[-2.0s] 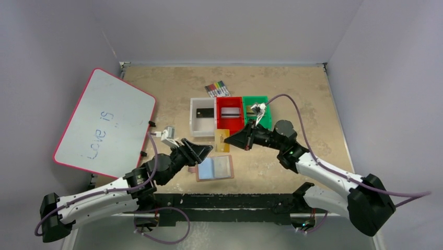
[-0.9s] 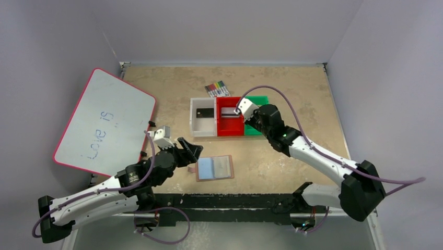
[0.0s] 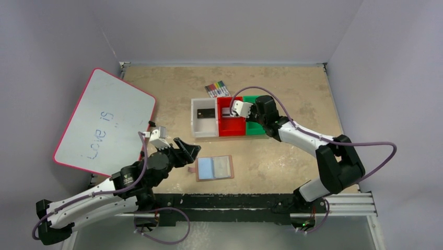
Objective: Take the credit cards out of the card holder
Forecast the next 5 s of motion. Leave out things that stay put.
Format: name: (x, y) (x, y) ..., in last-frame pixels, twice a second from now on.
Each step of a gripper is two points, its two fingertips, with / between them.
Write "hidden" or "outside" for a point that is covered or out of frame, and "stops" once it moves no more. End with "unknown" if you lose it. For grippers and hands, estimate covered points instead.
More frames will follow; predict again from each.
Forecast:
robot's left gripper: (187, 149)/(199, 146) (186, 149)/(198, 146) (184, 148)/(196, 145) (184, 148)/(196, 146) (183, 149)/(195, 146) (183, 150)/(195, 147) (183, 150)/(195, 147) (185, 151)/(197, 148) (182, 153)/(195, 149) (180, 156)/(193, 151) (184, 160)/(198, 156)
robot's right gripper: (258, 108)/(258, 108) (256, 109)/(256, 109) (255, 107)/(255, 107) (255, 107)/(255, 107) (255, 110)/(255, 109) (256, 112)/(256, 109) (256, 113)/(257, 109) (254, 93)/(270, 79) (251, 116)/(267, 116) (230, 152)/(241, 152) (222, 166)/(230, 167)

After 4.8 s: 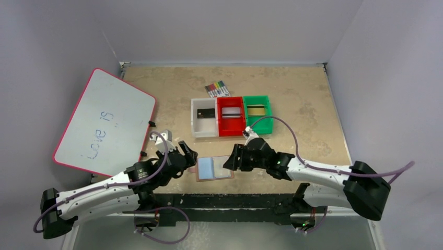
robot's left gripper: (182, 158)/(196, 153) (186, 161)/(200, 158) (188, 166)/(200, 163) (193, 167)/(201, 165) (188, 163)/(196, 161) (180, 160)/(189, 156) (200, 158)/(209, 155) (213, 161)/(221, 159) (212, 166)/(220, 164) (214, 166)/(220, 164) (214, 166)/(217, 164)
robot's right gripper: (224, 165)/(232, 166) (220, 165)/(227, 165) (218, 165)/(225, 166) (213, 164)/(218, 165) (203, 168)/(209, 168) (197, 165)/(204, 164) (220, 160)/(226, 160) (224, 162)/(228, 162) stops

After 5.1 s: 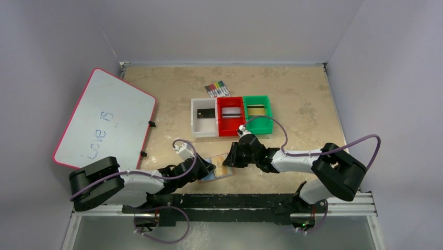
second gold credit card: (219, 166) (218, 167) (218, 167) (218, 167) (217, 167) (216, 168) (213, 168) (215, 168) (215, 168) (209, 168) (205, 167)
robot's left gripper: (214, 166)/(215, 166) (212, 167)/(212, 166) (211, 167)/(212, 167) (210, 168)/(211, 167) (210, 168)/(210, 167) (208, 168)/(208, 167) (207, 168)/(208, 167) (209, 166)/(211, 165) (211, 166)/(211, 166) (205, 167)/(205, 167) (202, 164)/(203, 164)

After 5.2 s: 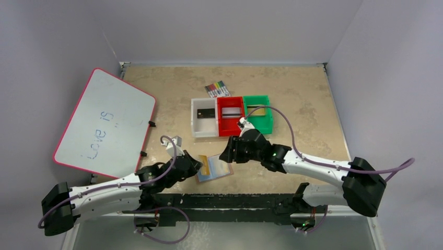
second gold credit card: (203, 166) (204, 159) (212, 154) (217, 154) (219, 154) (219, 154) (220, 154) (232, 139) (250, 116) hidden hidden
robot's left gripper: (201, 163)/(201, 163) (201, 157)/(201, 157) (207, 153)/(208, 153) (212, 153)/(212, 153) (213, 153)/(214, 153) (213, 154)/(214, 154) (213, 153)/(214, 153) (204, 155)/(210, 154) (197, 156)/(208, 154) stops
robot's right gripper: (220, 157)/(228, 156) (218, 157)/(231, 157) (219, 151)/(228, 150) (218, 150)/(220, 149) (218, 152)/(218, 152) (219, 154)/(219, 153) (220, 153)/(220, 153) (224, 142)/(224, 142) (252, 117)/(252, 117) (261, 109)/(261, 109) (259, 109)/(259, 109)

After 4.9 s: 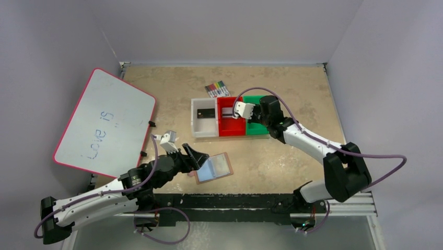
robot's left gripper: (196, 157)/(208, 155) (194, 156)/(206, 155) (193, 155)/(204, 154) (192, 155)/(203, 154) (191, 156)/(203, 154) (192, 156)/(203, 154) (192, 157)/(204, 155) (190, 160)/(202, 156) (186, 165)/(199, 161) (186, 166)/(198, 162) (187, 168)/(199, 165)
robot's right gripper: (258, 108)/(258, 108) (258, 108)/(258, 108) (257, 106)/(257, 106) (257, 105)/(257, 105) (256, 109)/(257, 107) (258, 111)/(258, 108) (258, 109)/(259, 106) (252, 91)/(259, 87) (224, 152)/(229, 151) (220, 161)/(226, 161) (218, 163)/(223, 163)

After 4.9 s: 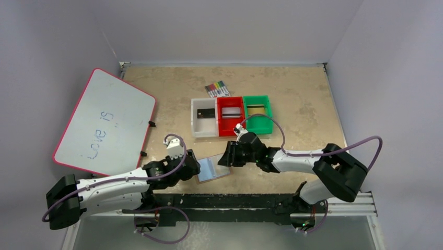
robot's left gripper: (187, 168)/(199, 164) (190, 168)/(198, 166) (192, 167)/(197, 166) (190, 167)/(199, 165) (191, 169)/(198, 167) (193, 168)/(198, 166) (187, 165)/(192, 163) (182, 160)/(189, 157) (204, 162)/(211, 160) (209, 163)/(216, 161) (210, 165)/(216, 163)
robot's right gripper: (218, 163)/(224, 163) (216, 164)/(221, 164) (217, 161)/(224, 161) (216, 163)/(223, 163) (213, 165)/(218, 165) (206, 167)/(210, 167) (198, 172)/(202, 172) (200, 167)/(206, 165) (220, 162)/(225, 161) stops

